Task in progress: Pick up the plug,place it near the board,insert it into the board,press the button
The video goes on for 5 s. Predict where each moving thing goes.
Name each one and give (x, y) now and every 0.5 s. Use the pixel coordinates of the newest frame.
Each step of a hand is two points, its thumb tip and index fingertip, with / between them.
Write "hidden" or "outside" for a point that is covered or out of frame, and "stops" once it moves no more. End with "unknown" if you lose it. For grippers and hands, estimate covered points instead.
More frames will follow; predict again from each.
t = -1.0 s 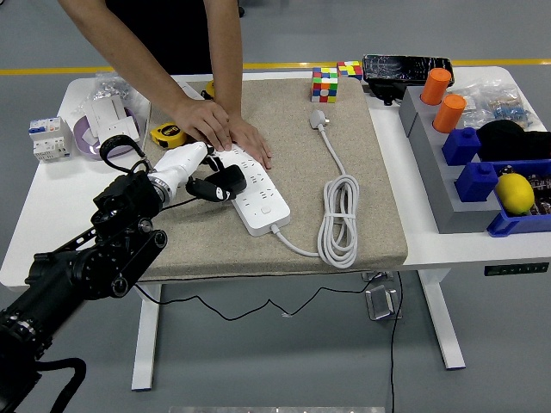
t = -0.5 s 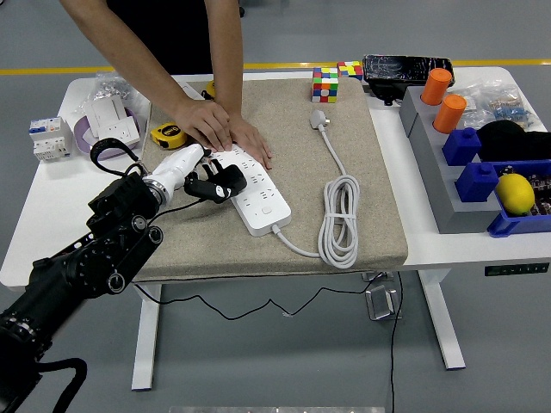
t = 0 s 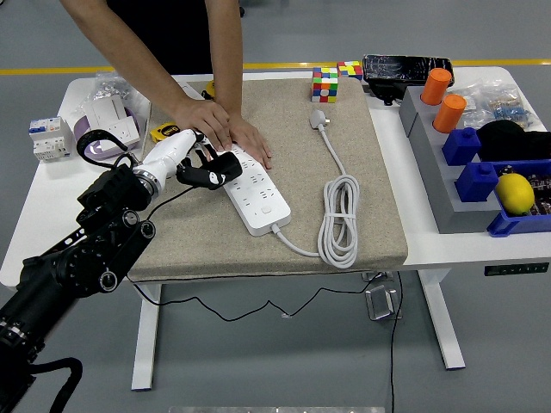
black power adapter plug: (220, 170) (197, 166) (181, 179) (180, 186) stops
black and white robot hand: (224, 178)/(216, 158) (201, 175)/(193, 154) (187, 187)/(178, 168) (185, 194)/(175, 174) (187, 187)/(175, 168) (173, 152)/(152, 132) (77, 118)/(78, 87) (15, 140)/(15, 96) outside (0, 151)/(5, 110) (0, 153)/(4, 113)
human hand on the left: (225, 126)/(229, 148) (225, 125)/(229, 148) (225, 125)/(229, 148) (227, 123)/(229, 148) (228, 122)/(229, 148) (228, 122)/(229, 148) (228, 122)/(229, 148) (222, 103)/(224, 125) (186, 26)/(193, 34) (146, 30)/(150, 33) (145, 37)/(150, 39)

